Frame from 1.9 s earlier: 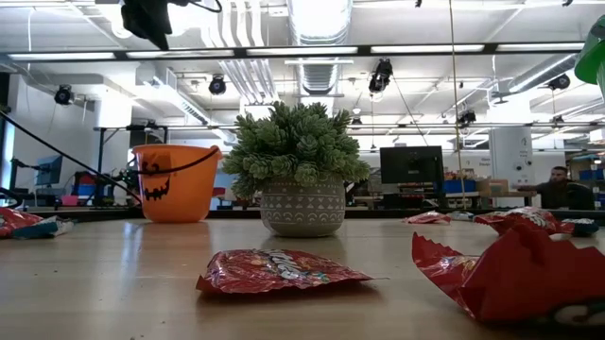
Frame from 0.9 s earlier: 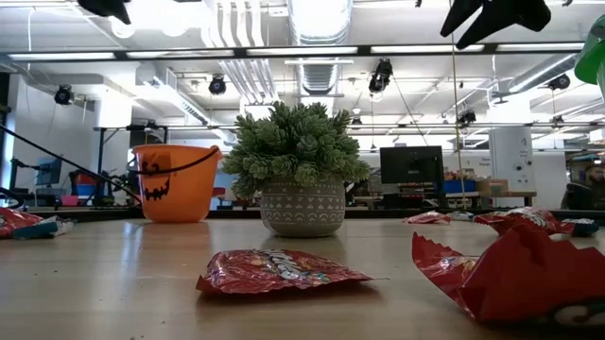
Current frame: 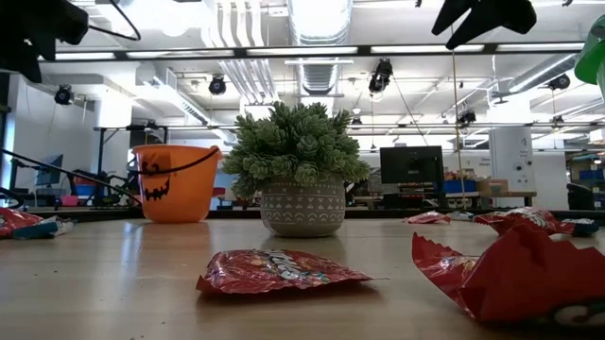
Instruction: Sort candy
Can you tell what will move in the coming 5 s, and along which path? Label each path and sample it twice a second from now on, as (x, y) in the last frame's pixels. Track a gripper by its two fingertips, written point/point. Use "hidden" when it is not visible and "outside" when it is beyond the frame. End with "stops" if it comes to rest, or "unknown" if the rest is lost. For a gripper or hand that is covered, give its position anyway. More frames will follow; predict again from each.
robot's left gripper: (35, 79)/(48, 61) (38, 97)/(36, 80) (22, 113)/(5, 97) (36, 134)/(7, 119) (34, 160)/(6, 147) (46, 168)/(27, 156) (57, 160)/(71, 149) (36, 180)/(72, 179) (48, 198)/(86, 201) (20, 208)/(63, 215) (36, 213)/(73, 217)
robot's right gripper: (436, 35)/(447, 48) (432, 30)/(443, 45) (399, 13)/(412, 31) (396, 20)/(410, 36) (397, 21)/(410, 37) (398, 20)/(410, 37) (398, 19)/(411, 36) (402, 1)/(410, 21) outside outside outside

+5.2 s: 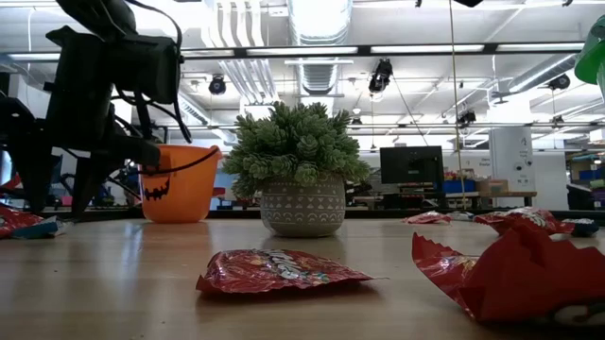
blue and white candy bar: (43, 228) (43, 228) (37, 229) (75, 190) (113, 151) (157, 108) (222, 48) hidden hidden hidden hidden
robot's left gripper: (40, 213)/(74, 217) (40, 217)/(76, 221) (34, 234)/(70, 236) (50, 234)/(52, 235) (93, 194)/(93, 194) (185, 113)/(185, 113) (239, 48)/(239, 48) outside outside outside outside
robot's right gripper: outside outside outside outside outside outside outside/(408, 11) outside/(371, 2) outside outside outside

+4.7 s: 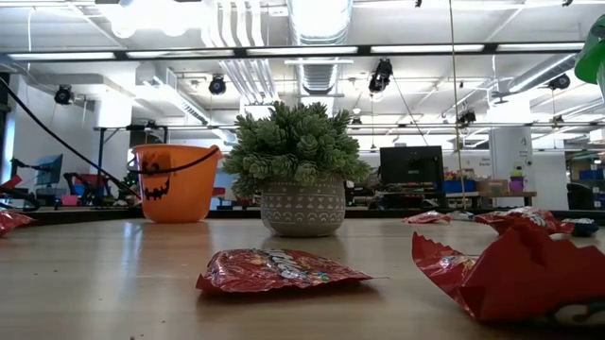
robot's left gripper: outside outside outside outside outside outside (233, 13)/outside (220, 21)/(214, 8) (210, 21)/(204, 7) outside outside
robot's right gripper: outside outside outside outside outside outside outside outside outside outside (472, 33)/(490, 46)

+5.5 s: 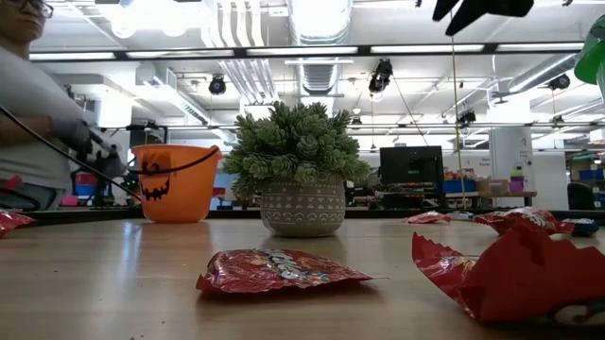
robot's left gripper: outside (127, 25)/(138, 1) (97, 32)/(108, 11) (60, 75)/(60, 66) (18, 127)/(11, 123) outside outside outside outside outside outside
robot's right gripper: (438, 21)/(449, 34) outside/(457, 13) outside/(456, 13) outside/(456, 12) outside/(460, 9) outside outside outside outside outside outside

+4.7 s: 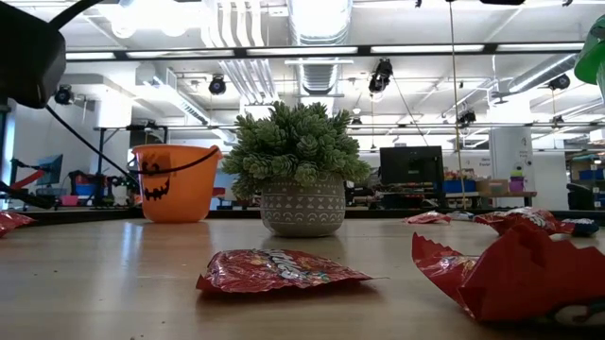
robot's right gripper: outside outside outside/(443, 4) outside outside outside outside/(346, 0) outside/(341, 7) outside/(339, 15) outside/(330, 13) outside/(330, 4)

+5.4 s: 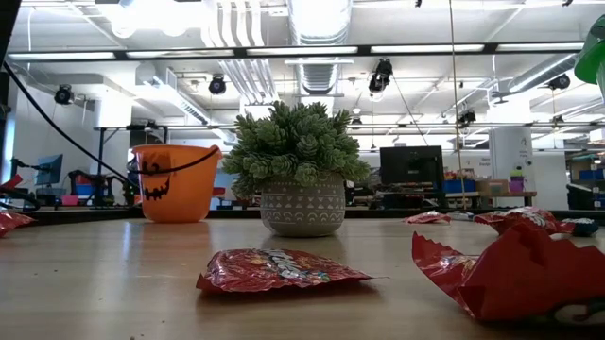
dark brown candy packet: hidden hidden hidden hidden (320, 17) (316, 80) hidden hidden hidden hidden hidden
robot's left gripper: outside outside outside outside outside (247, 5)/(249, 1) outside outside outside (164, 35)/(165, 30) (147, 52)/(145, 48)
robot's right gripper: outside outside outside outside (326, 9)/(327, 10) (317, 84)/(318, 85) (314, 127)/(315, 127) (308, 130)/(312, 133) (332, 91)/(338, 97) (370, 58)/(376, 64) (390, 86)/(398, 87)

